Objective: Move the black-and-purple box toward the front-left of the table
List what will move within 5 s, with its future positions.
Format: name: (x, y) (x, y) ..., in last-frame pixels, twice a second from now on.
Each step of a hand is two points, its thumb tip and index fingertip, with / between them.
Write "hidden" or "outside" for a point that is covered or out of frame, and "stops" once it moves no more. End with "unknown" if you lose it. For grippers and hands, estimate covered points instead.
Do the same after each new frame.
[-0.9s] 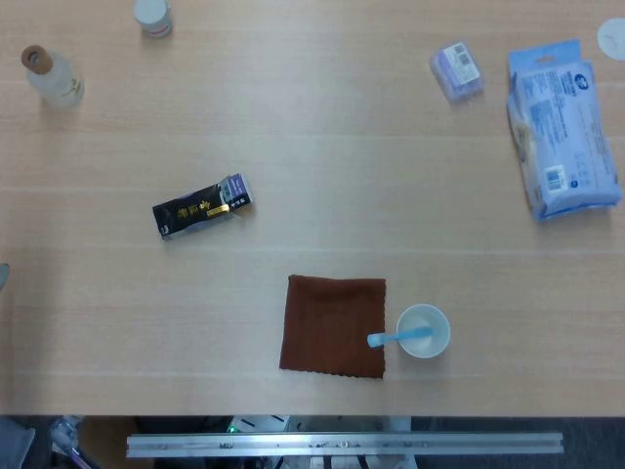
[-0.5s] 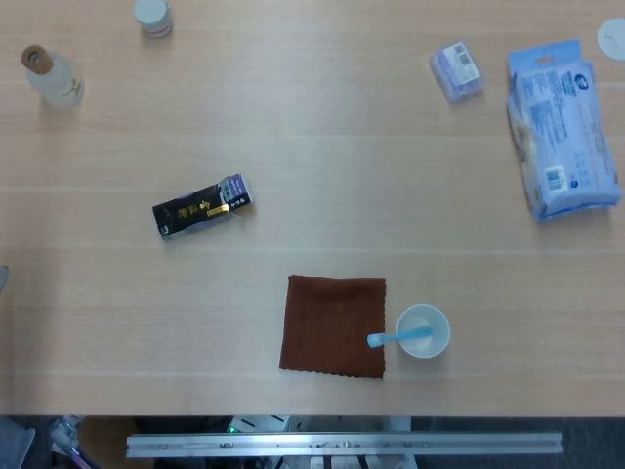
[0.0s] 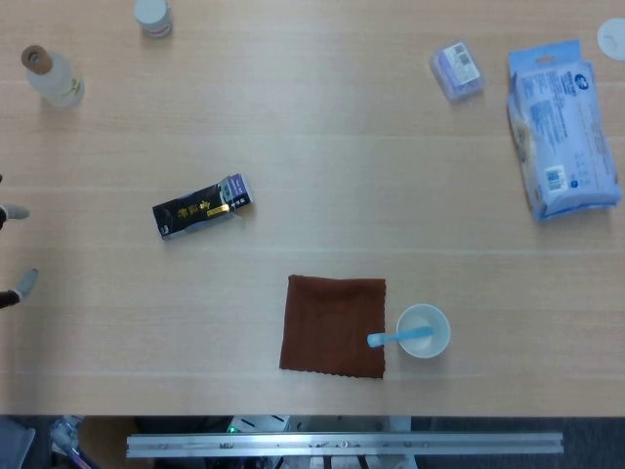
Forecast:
five-fingered robot hand: (35, 271)/(27, 213) (91, 276)/(94, 217) (126, 270)/(134, 203) (146, 262)/(156, 193) (152, 262)/(166, 190) (161, 260)/(176, 186) (168, 252)/(181, 180) (171, 246)/(183, 173) (164, 233)/(173, 161) (165, 233)/(175, 172) (166, 233)/(176, 184)

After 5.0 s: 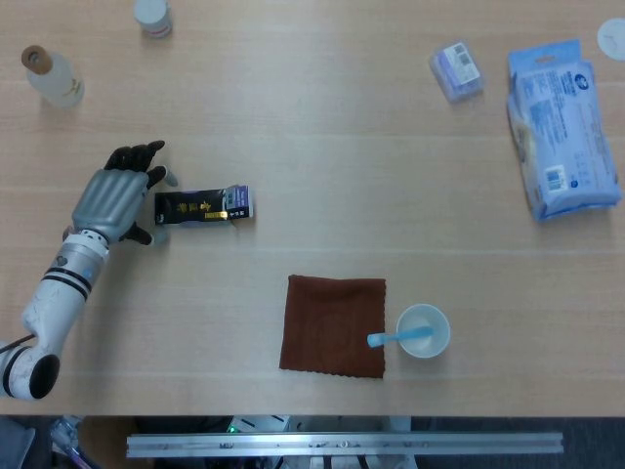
black-and-purple box: (203, 206) (203, 206) (206, 210) (194, 209) (170, 200) (130, 175) (115, 178) (134, 218) (143, 237) stops
small black bottle with red cap: hidden hidden hidden hidden hidden (162, 170) (187, 148) stops
five-fingered robot hand: (166, 233)/(176, 184) (168, 234)/(175, 191) (173, 233)/(179, 193) (160, 229)/(168, 191) (138, 215)/(149, 180) (105, 192)/(123, 158) (92, 194)/(111, 157) (103, 237)/(117, 192) (104, 257)/(112, 202) (73, 228)/(74, 176) outside

